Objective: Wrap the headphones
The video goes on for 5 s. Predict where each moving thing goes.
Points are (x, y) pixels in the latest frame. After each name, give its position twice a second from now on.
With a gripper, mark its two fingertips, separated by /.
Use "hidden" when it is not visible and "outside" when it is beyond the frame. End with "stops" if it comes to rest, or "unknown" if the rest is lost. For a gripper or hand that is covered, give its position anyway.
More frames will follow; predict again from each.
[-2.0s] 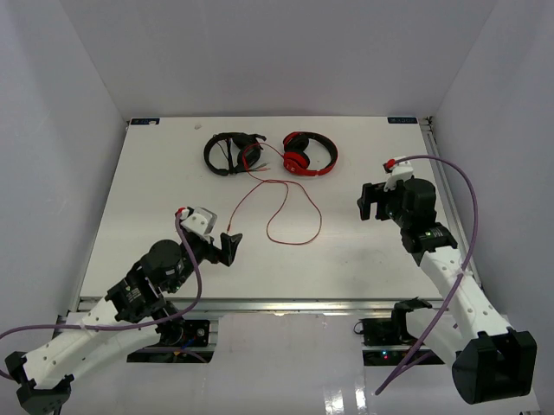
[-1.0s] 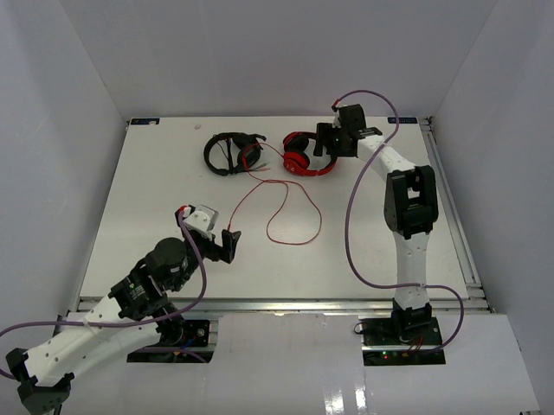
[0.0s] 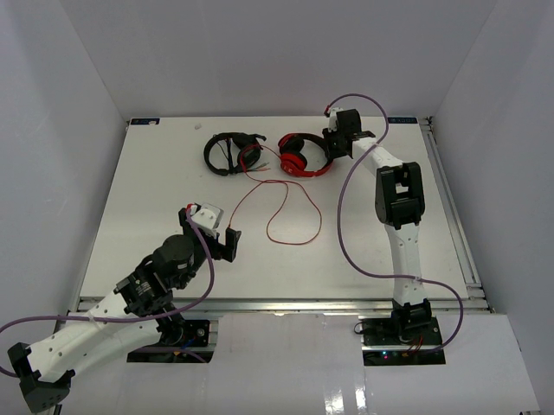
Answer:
red headphones with cable: (306, 155) (308, 166) (326, 196) (349, 203) (349, 201) (348, 197) (346, 197) (346, 197) (347, 211) (348, 225) (349, 242)
robot's left gripper: (211, 217)/(239, 230) (212, 217)/(240, 231) (238, 224)/(259, 248) (261, 238)/(273, 268) (276, 257)/(284, 287) (281, 272)/(290, 302) (286, 277)/(294, 305) (289, 281)/(290, 284) (285, 271)/(285, 271) (284, 223)/(284, 223) (262, 194)/(262, 194)
robot's right gripper: (326, 155)/(329, 154) (332, 164)/(333, 164) (348, 174)/(350, 173) (373, 176)/(374, 175) (370, 174)/(371, 173) (369, 169)/(370, 168) (367, 170)/(368, 169) (367, 170)/(368, 170) (363, 178)/(363, 177) (355, 203)/(356, 201) (355, 206)/(356, 204)

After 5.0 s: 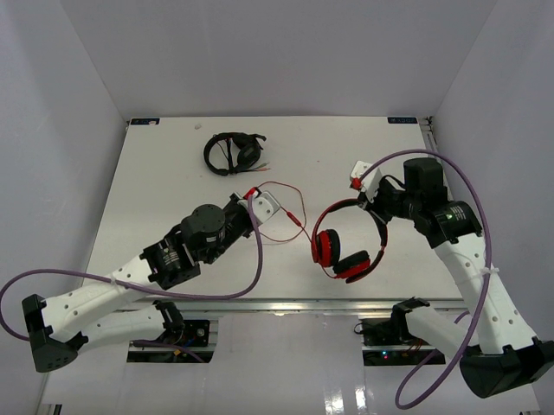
red headphones with cable: (349, 241) (347, 254) (346, 258) (345, 265) (337, 252) (335, 227) (343, 201) (351, 180) (351, 177) (351, 177) (351, 172)
robot's left gripper: (263, 196)/(263, 196) (272, 193)/(272, 193) (276, 192)/(276, 192) (287, 199)/(287, 199) (288, 224)/(288, 224) (291, 231)/(296, 237) (287, 239)/(292, 246) (285, 248)/(287, 250) (288, 248)/(290, 251) (293, 237)/(297, 242) (298, 244)/(298, 244)
robot's right gripper: (357, 204)/(358, 202) (350, 215)/(350, 213) (349, 220)/(349, 218) (346, 225)/(346, 223) (338, 214)/(338, 212) (337, 190)/(337, 188) (350, 167)/(350, 166) (364, 152)/(365, 151) (365, 149)/(365, 148) (363, 151)/(364, 150) (366, 146)/(367, 145)

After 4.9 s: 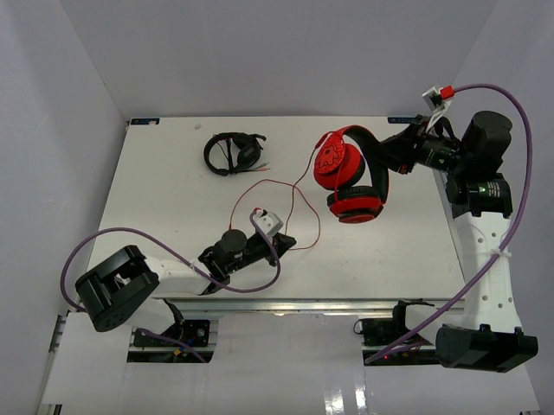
red headphones with cable: (351, 174) (353, 158) (348, 171) (346, 191) (340, 214) (335, 231) (334, 236) (329, 237) (326, 238) (329, 240) (330, 224)
robot's left gripper: (296, 241)/(296, 241) (319, 278)/(319, 278) (335, 278)/(335, 278) (324, 273)/(324, 273) (309, 235)/(309, 235) (314, 219)/(314, 219) (319, 212)/(319, 212) (304, 213)/(304, 213) (295, 217)/(295, 217) (286, 209)/(288, 212) (290, 216)/(294, 220)
robot's right gripper: (365, 149)/(365, 148) (380, 142)/(381, 142) (379, 163)/(380, 164) (380, 179)/(381, 178) (361, 190)/(362, 189) (351, 201)/(352, 200) (351, 206)/(352, 205) (344, 212)/(345, 211) (341, 208)/(341, 206) (340, 205)/(340, 203) (340, 190)/(340, 189)

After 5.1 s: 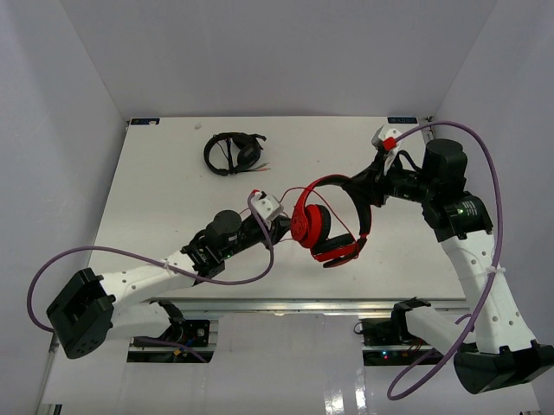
red headphones with cable: (331, 220) (336, 199) (339, 185) (341, 168) (341, 167) (337, 184) (334, 183) (332, 182) (330, 182) (330, 182) (331, 191)
robot's left gripper: (291, 219)/(294, 223) (302, 225)/(304, 227) (304, 230)/(304, 230) (316, 239)/(316, 239) (325, 243)/(325, 243) (321, 241)/(321, 241) (308, 232)/(308, 232) (297, 226)/(297, 226) (287, 210)/(287, 210) (278, 196)/(279, 197) (276, 189)/(279, 191)
robot's right gripper: (342, 184)/(343, 183) (351, 167)/(352, 166) (357, 157)/(358, 157) (366, 154)/(367, 154) (372, 160)/(374, 160) (371, 173)/(372, 173) (370, 169)/(372, 169) (370, 167)/(372, 167) (367, 170)/(368, 170) (364, 172)/(366, 172) (364, 177)/(366, 177)

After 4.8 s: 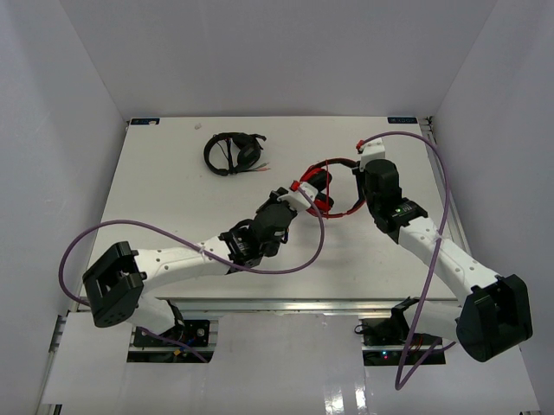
red headphones with cable: (332, 188) (330, 195) (328, 197) (326, 199) (322, 214) (320, 234) (322, 232) (323, 217) (323, 208) (323, 197) (322, 188)
robot's left gripper: (276, 192)/(279, 194) (285, 181)/(292, 186) (309, 183)/(314, 188) (323, 181)/(328, 187) (299, 168)/(304, 173) (291, 171)/(296, 176) (271, 192)/(275, 196) (279, 205)/(283, 208) (289, 210)/(289, 210) (295, 216)/(295, 216) (305, 228)/(305, 228)
robot's right gripper: (365, 176)/(367, 176) (361, 182)/(363, 182) (357, 183)/(358, 183) (351, 184)/(352, 184) (345, 191)/(346, 190) (333, 204)/(334, 203) (333, 203)/(334, 202) (337, 188)/(338, 187) (340, 181)/(341, 180) (343, 176)/(344, 176) (348, 176)/(350, 176)

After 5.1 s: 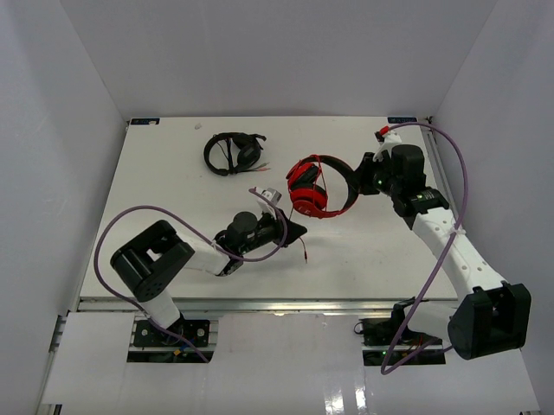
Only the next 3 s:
robot's left gripper: (307, 229)/(307, 229) (315, 228)/(315, 228) (315, 236)/(315, 236) (315, 238)/(319, 239) (307, 242)/(313, 243) (283, 216)/(299, 225) (237, 223)/(259, 241)
robot's right gripper: (347, 178)/(349, 178) (351, 179)/(353, 179) (350, 191)/(351, 191) (350, 187)/(351, 187) (349, 185)/(352, 186) (338, 177)/(364, 173) (362, 186)/(391, 177)

